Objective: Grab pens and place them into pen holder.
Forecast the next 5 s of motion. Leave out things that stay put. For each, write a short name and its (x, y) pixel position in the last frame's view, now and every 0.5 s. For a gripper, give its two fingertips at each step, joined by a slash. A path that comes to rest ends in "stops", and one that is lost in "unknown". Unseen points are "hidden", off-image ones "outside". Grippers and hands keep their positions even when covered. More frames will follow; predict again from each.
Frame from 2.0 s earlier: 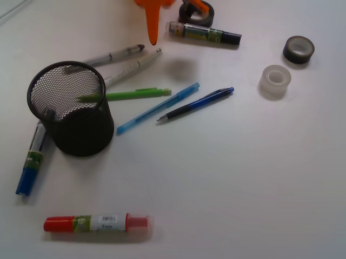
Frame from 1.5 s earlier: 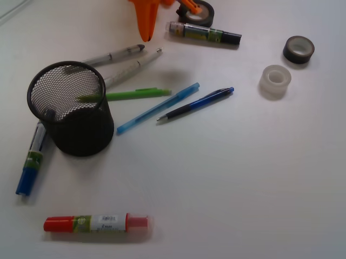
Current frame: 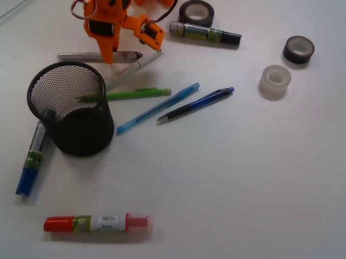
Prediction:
silver pen with black tip: (100, 56) (91, 23) hidden (72, 30) (73, 66) (75, 90) (77, 107) (79, 106) stops
white patterned pen: (122, 74) (128, 78) (130, 80) (130, 80) (130, 80) (130, 80) (130, 80) (130, 80) (130, 80) (128, 62) (111, 66)
orange gripper: (109, 64)/(114, 50) (94, 28)/(104, 22) outside (63, 20)/(82, 26) (74, 39)/(92, 46) (103, 17)/(119, 30) (132, 16)/(144, 26) (160, 60)/(163, 46) (159, 80)/(161, 60) (151, 68)/(154, 57) (124, 54)/(134, 51)

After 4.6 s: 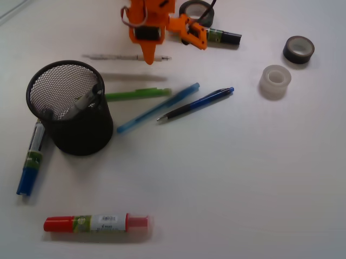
white patterned pen: (127, 57) (108, 68) (88, 79) (69, 91) (78, 97) stops
green mechanical pencil: (124, 96) (124, 96) (124, 96) (124, 96) (124, 96) (124, 96) (124, 96) (124, 96) (124, 77) (121, 29) (99, 5)
orange gripper: (150, 64)/(152, 55) (117, 51)/(130, 50) (84, 39)/(108, 44) (51, 26)/(86, 39) (94, 15)/(119, 33) (148, 54)/(159, 49) (147, 86)/(155, 64) (144, 102)/(151, 78) (147, 88)/(152, 76) (133, 35)/(143, 30) outside

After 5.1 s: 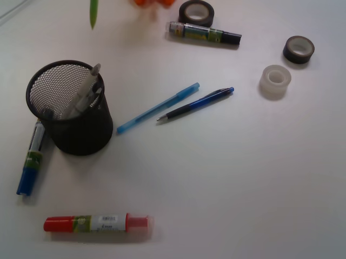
green mechanical pencil: (94, 2) (84, 49) (73, 97) (71, 106) stops
light blue pen: (158, 108) (158, 108) (158, 108) (158, 108) (158, 108) (158, 108) (158, 108) (173, 82) (198, 39) (143, 16) (90, 34)
orange gripper: outside outside (25, 35)/(76, 54) (123, 20)/(145, 40) (168, 58)/(171, 51) (179, 86)/(177, 68) (180, 100)/(178, 85) (194, 79)/(196, 67) (218, 34)/(226, 26) outside (72, 23)/(89, 28)

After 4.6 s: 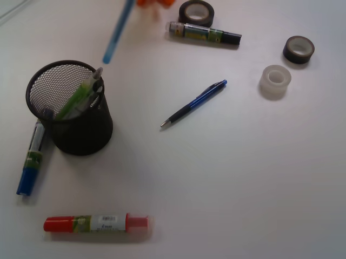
green mechanical pencil: (71, 106) (71, 106) (67, 121) (66, 126) stops
light blue pen: (125, 14) (81, 39) (71, 72) (67, 85) stops
dark blue pen with black grip: (194, 104) (194, 104) (194, 104) (194, 104) (194, 104) (194, 103) (200, 89) (208, 65) (163, 35) (93, 23) (70, 40)
orange gripper: outside (72, 23)/(89, 28) (79, 7)/(107, 30) (145, 45)/(154, 51) (188, 91)/(182, 75) (192, 111)/(189, 90) (197, 100)/(195, 83) (199, 73)/(200, 62) (146, 46)/(155, 45) (79, 36)/(94, 40) (69, 27)/(85, 33)

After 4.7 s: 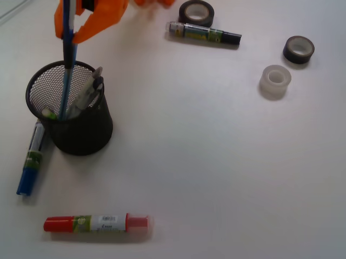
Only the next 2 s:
dark blue pen with black grip: (68, 25) (72, 50) (75, 76) (76, 81) (76, 81)
orange gripper: (59, 37)/(74, 41) (75, 20)/(93, 28) (92, 3)/(111, 15) (125, 25)/(130, 26) (139, 37)/(139, 36)

